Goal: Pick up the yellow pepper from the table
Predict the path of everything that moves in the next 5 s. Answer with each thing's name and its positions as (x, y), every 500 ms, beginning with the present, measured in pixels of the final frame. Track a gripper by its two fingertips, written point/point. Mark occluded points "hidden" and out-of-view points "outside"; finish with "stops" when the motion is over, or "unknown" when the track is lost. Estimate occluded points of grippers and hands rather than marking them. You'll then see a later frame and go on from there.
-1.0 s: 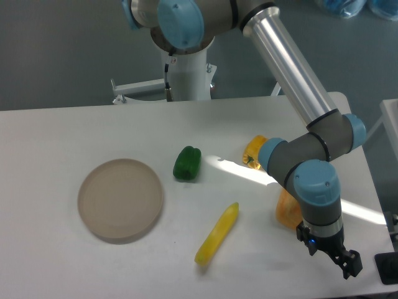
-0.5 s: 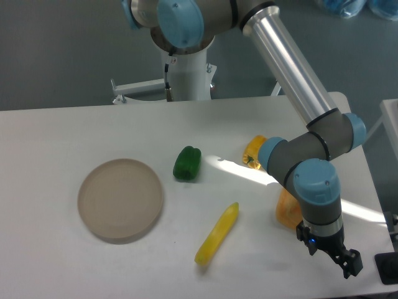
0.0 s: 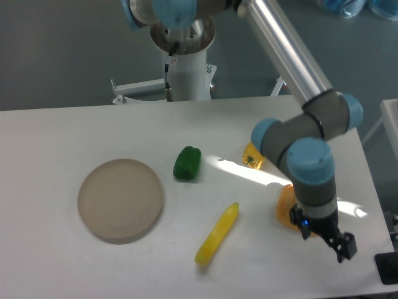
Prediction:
gripper: (344, 264)/(310, 242) (327, 199)/(294, 179) (315, 151)/(284, 136) (316, 140)/(285, 124) (304, 137)/(274, 122) (292, 139)/(261, 127) (282, 145)/(253, 133) (277, 147)/(249, 134) (271, 149)/(243, 136) (268, 152)/(246, 141) (264, 151)/(254, 146)

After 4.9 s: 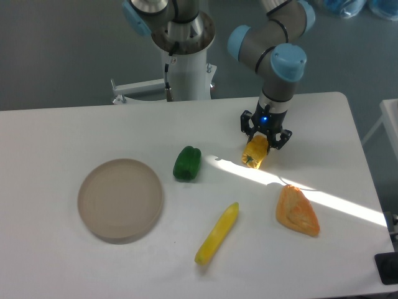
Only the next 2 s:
yellow pepper: (256, 151) (270, 156) (287, 162) (296, 173) (296, 179)
gripper: (263, 151)/(253, 146) (279, 154)/(267, 149) (300, 160)/(288, 154) (308, 173)/(295, 167) (309, 179)/(295, 173)

